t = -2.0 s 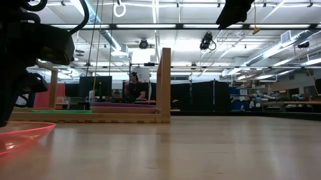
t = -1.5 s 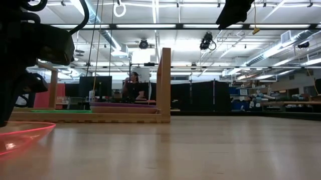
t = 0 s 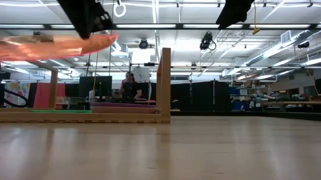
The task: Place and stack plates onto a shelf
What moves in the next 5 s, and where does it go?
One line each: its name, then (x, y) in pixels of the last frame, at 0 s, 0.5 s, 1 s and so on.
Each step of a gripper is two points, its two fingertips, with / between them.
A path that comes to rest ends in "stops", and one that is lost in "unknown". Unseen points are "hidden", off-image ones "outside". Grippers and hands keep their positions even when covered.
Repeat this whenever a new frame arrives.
translucent orange plate: (50, 48) (64, 57) (78, 66) (82, 72) (76, 78) (70, 89) (60, 98) (62, 99) (61, 112) stops
robot's left gripper: (85, 39)/(85, 39) (96, 45)/(96, 45) (99, 58)/(99, 58) (94, 66)/(94, 66) (81, 71)/(81, 71) (78, 81)/(78, 81) (68, 88)/(68, 88) (68, 90)/(68, 90) (67, 90)/(68, 89) (82, 68)/(83, 66) (104, 45)/(104, 41)
robot's right gripper: (216, 24)/(219, 29) (217, 25)/(219, 30) (217, 24)/(219, 30) (218, 25)/(220, 30) (219, 26)/(221, 31) (219, 26)/(221, 31) (219, 26)/(221, 31) (219, 26)/(221, 31) (219, 25)/(221, 31) (227, 3)/(223, 14) outside

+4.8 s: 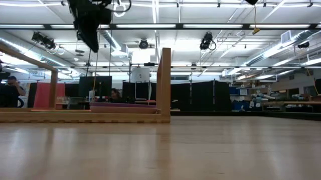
robot's left gripper: (97, 52)/(97, 49) (111, 37)/(110, 33) (112, 36)/(111, 31) (113, 36)/(112, 32) (114, 35)/(113, 31) (114, 35)/(113, 31) (114, 35)/(113, 31) (114, 35)/(113, 31) (114, 35)/(113, 31) (116, 34)/(115, 30) (124, 28)/(124, 24)
robot's right gripper: outside outside/(290, 4) outside outside outside outside outside outside outside outside (269, 41)/(269, 41)

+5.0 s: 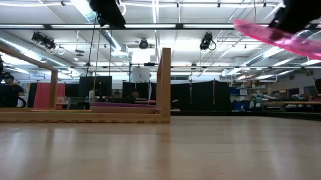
translucent pink plate: (284, 40) (223, 27) (185, 21) (178, 23) (168, 20) (163, 18) (161, 17) (160, 17) (160, 17) (159, 15) (135, 29)
robot's left gripper: (124, 28)/(124, 24) (131, 23)/(132, 17) (145, 6)/outside (145, 8)/(147, 2) (143, 10)/(146, 5) (142, 11)/(145, 6) (141, 12)/(144, 9) (143, 10)/(143, 10) (143, 10)/(143, 10) (142, 11)/(142, 11) (137, 19)/(137, 19)
robot's right gripper: (269, 41)/(269, 41) (220, 31)/(220, 31) (204, 25)/(204, 25) (198, 26)/(199, 26) (188, 26)/(188, 26) (184, 24)/(184, 24) (183, 23)/(183, 23) (182, 23)/(183, 23) (180, 21)/(181, 22) (175, 14)/(179, 21) outside/(183, 11)

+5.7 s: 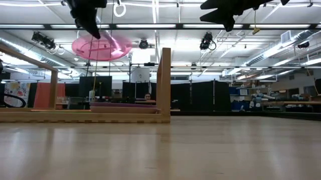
translucent pink plate: (102, 48) (79, 64) (71, 77) (67, 88) (66, 92) (66, 94) (61, 111) stops
robot's left gripper: (100, 39)/(100, 39) (83, 53)/(83, 53) (78, 66)/(78, 66) (79, 78)/(79, 78) (78, 82)/(78, 82) (78, 82)/(78, 82) (78, 82)/(78, 81) (80, 82)/(81, 82) (81, 83)/(82, 82) stops
robot's right gripper: (200, 8)/(200, 19) (202, 11)/(201, 22) (202, 11)/(201, 22) (202, 11)/(201, 22) (202, 11)/(201, 22) (202, 11)/(201, 22) (202, 11)/(201, 22) (222, 18)/(217, 33) (302, 2)/(281, 27) outside outside

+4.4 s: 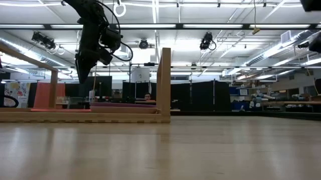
dark teal plate: hidden hidden hidden hidden hidden hidden hidden (305, 13) (254, 17) (203, 22) (178, 23)
robot's left gripper: (82, 83)/(83, 82) (83, 83)/(85, 83) (84, 83)/(85, 83) (84, 83)/(86, 83) (89, 78)/(90, 77) (94, 63)/(94, 61) (103, 57)/(101, 54) (111, 48)/(109, 44) (128, 29)/(128, 20) (150, 1)/outside (152, 2)/outside
robot's right gripper: outside outside outside outside outside outside outside (314, 24)/(312, 25) (232, 19)/(232, 20) (207, 27)/(207, 28) (200, 32)/(200, 32)

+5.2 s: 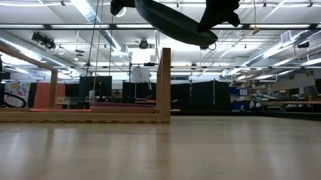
dark teal plate: (175, 22) (170, 23) (162, 22) (156, 17) (140, 9) (110, 10) (91, 37) (113, 58) (118, 77) (123, 89) (125, 91)
robot's left gripper: (149, 8)/outside (146, 14)/(149, 7) (143, 16)/(144, 15) (142, 18)/(142, 17) (141, 18)/(141, 17) (123, 19)/(122, 18) (118, 39)/(117, 39) (121, 52)/(121, 52) (122, 73)/(122, 73) (125, 85)/(125, 85) (126, 87)/(126, 86)
robot's right gripper: (199, 31)/(199, 32) (195, 28)/(196, 28) (190, 21)/(191, 23) (189, 14)/(191, 19) (195, 3)/(196, 16) (242, 6)/(233, 22) outside/(260, 1) outside outside stops

